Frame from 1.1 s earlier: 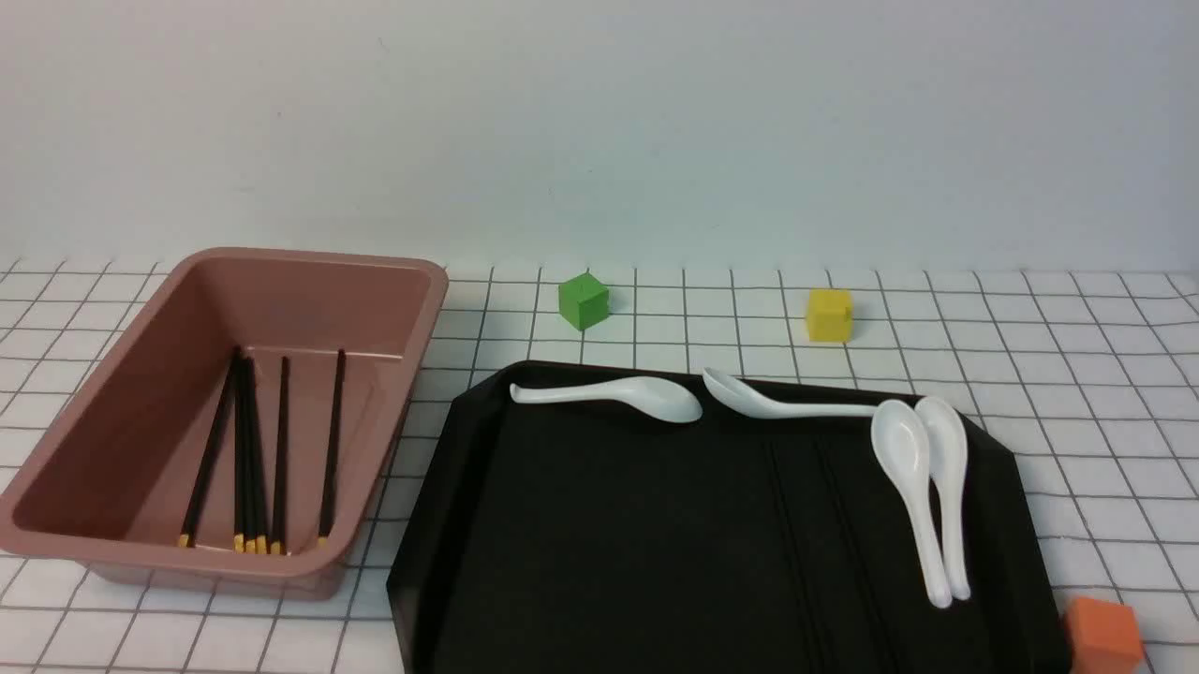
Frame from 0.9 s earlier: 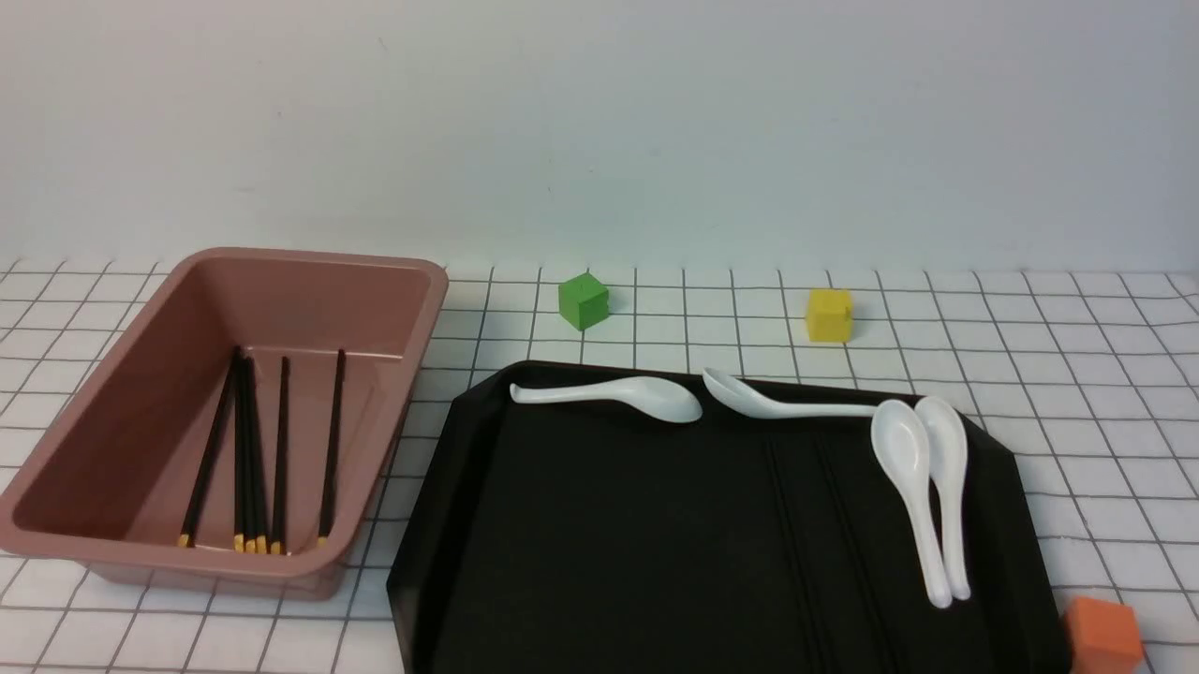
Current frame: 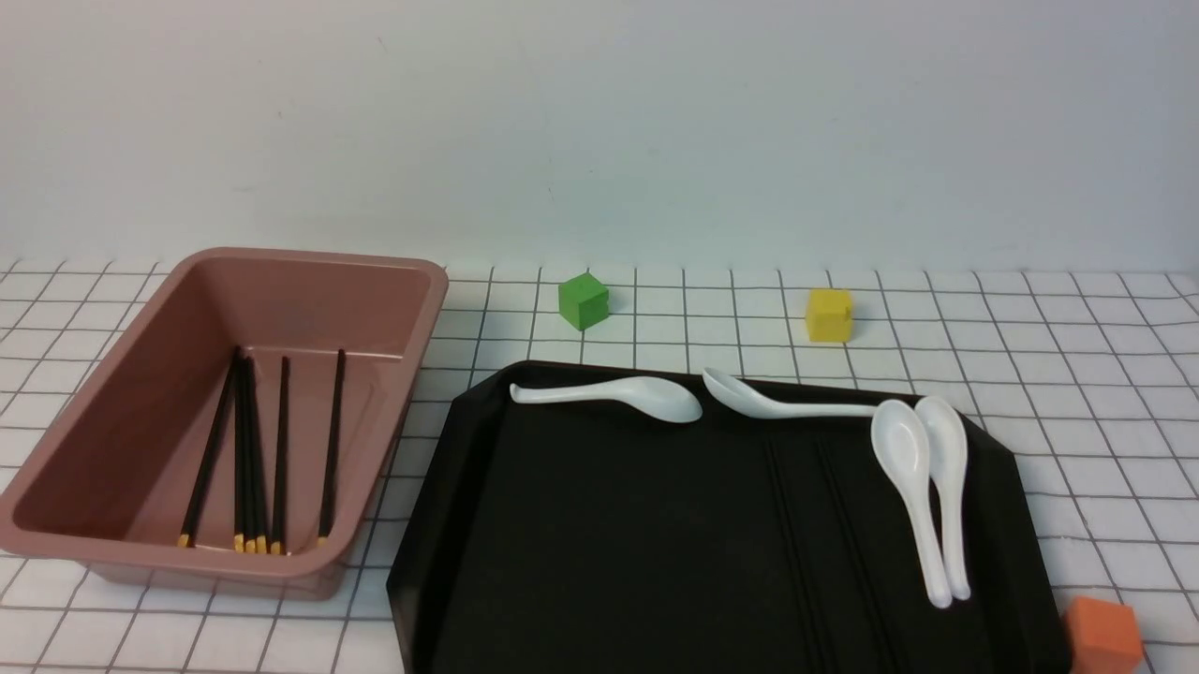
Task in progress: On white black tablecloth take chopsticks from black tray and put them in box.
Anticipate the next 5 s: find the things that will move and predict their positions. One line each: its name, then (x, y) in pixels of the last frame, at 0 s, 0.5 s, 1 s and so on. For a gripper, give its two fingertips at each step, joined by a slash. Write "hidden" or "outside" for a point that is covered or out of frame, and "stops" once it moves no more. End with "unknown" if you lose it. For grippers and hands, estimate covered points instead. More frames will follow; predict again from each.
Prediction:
pair of black gold-tipped chopsticks: (796, 556) (796, 556) (796, 556) (796, 556) (796, 556) (796, 556) (801, 544) (814, 506) (783, 458) (459, 345) (290, 357)
robot's right gripper: outside outside outside outside (894, 660)/(902, 660) (811, 656)/(861, 649) (826, 672)/(854, 669) (846, 647)/(871, 645) (822, 588)/(849, 585) (482, 418)/(509, 417) (250, 447)/(277, 445)

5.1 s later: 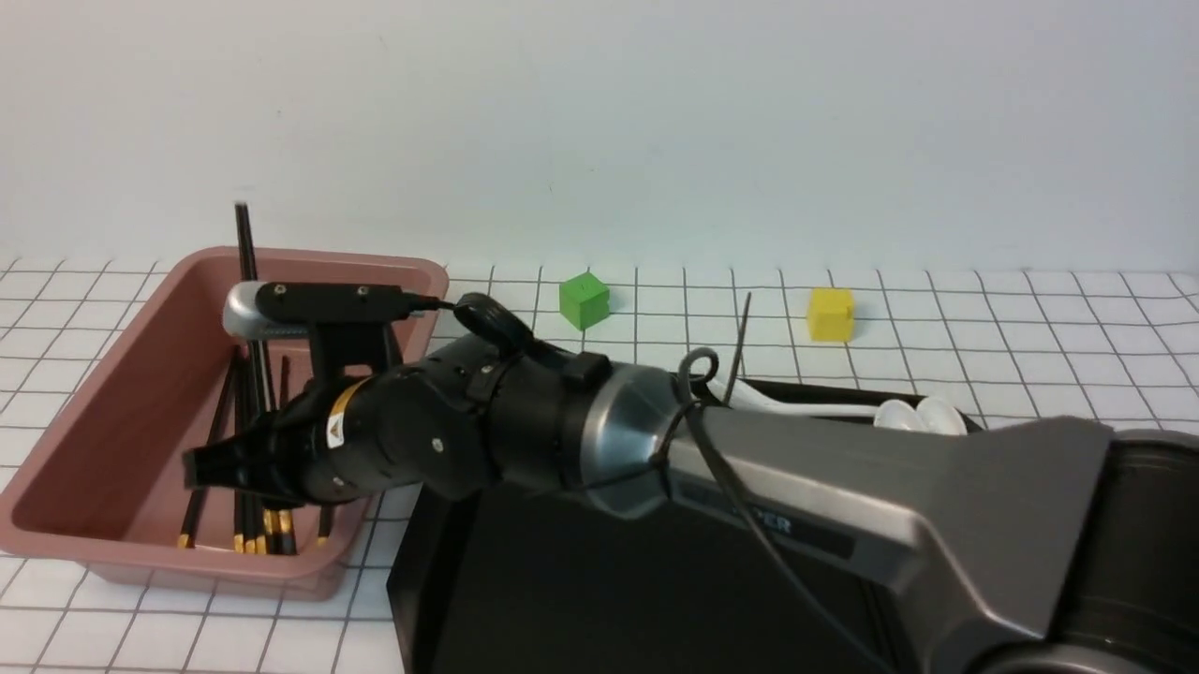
pair of black gold-tipped chopsticks: (260, 373) (296, 438) stops
robot's right gripper: (256, 472)/(290, 469) (378, 360)/(407, 353) (1034, 164)/(1034, 164) (1058, 601)/(1059, 600) (1023, 616)/(1024, 613) (1023, 615)/(1025, 611) (1135, 586)/(1139, 582) outside outside stops

